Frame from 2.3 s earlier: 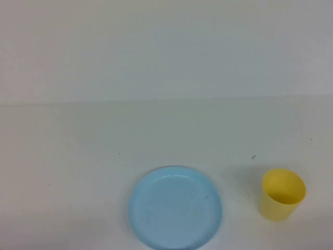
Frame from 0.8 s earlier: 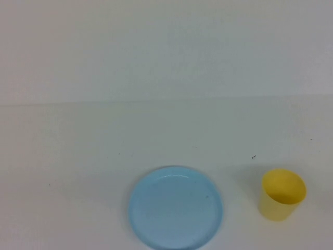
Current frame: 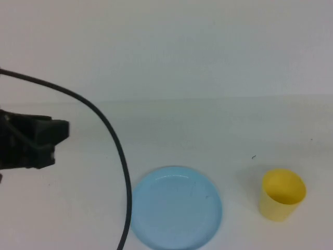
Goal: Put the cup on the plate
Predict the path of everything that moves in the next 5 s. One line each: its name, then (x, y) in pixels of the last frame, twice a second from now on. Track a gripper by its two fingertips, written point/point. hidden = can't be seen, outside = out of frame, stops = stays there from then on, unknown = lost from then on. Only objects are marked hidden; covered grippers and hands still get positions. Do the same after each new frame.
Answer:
light blue plate: (175, 208) (175, 208) (175, 208) (175, 208) (175, 208) (172, 213) (172, 217) (203, 200) (210, 207) stops
yellow cup: (282, 195) (282, 195) (282, 195) (282, 195) (282, 195) (282, 195) (282, 195) (282, 195) (282, 195) (282, 195) (262, 191)
robot's left gripper: (56, 120)/(77, 126) (113, 102)/(133, 102) (108, 139)/(131, 144) (115, 171)/(136, 176) (121, 189)/(139, 196) (124, 204)/(135, 208) (132, 197)/(132, 197) (168, 176)/(168, 176) (161, 158)/(175, 166) (130, 51)/(130, 51) (83, 64)/(83, 64)
robot's right gripper: outside outside (320, 161)/(320, 161) (305, 164)/(319, 149) (307, 169)/(318, 157) (309, 169)/(320, 158) (309, 167)/(320, 155) (309, 163)/(321, 152) (306, 171)/(325, 160) (297, 177)/(315, 167) (286, 178)/(289, 176)

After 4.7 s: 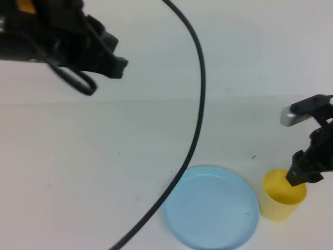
yellow cup: (282, 195) (248, 188) (215, 181) (208, 193) (212, 194) stops
robot's left gripper: (111, 42)/(111, 42) (57, 101)/(57, 101) outside outside outside outside outside outside outside stops
robot's right gripper: (290, 182)/(306, 173) (299, 167)/(300, 166) (235, 151)/(236, 150) (217, 177)/(218, 176) (218, 177)/(220, 176) (211, 172)/(225, 161) (267, 99)/(279, 90) outside outside outside outside

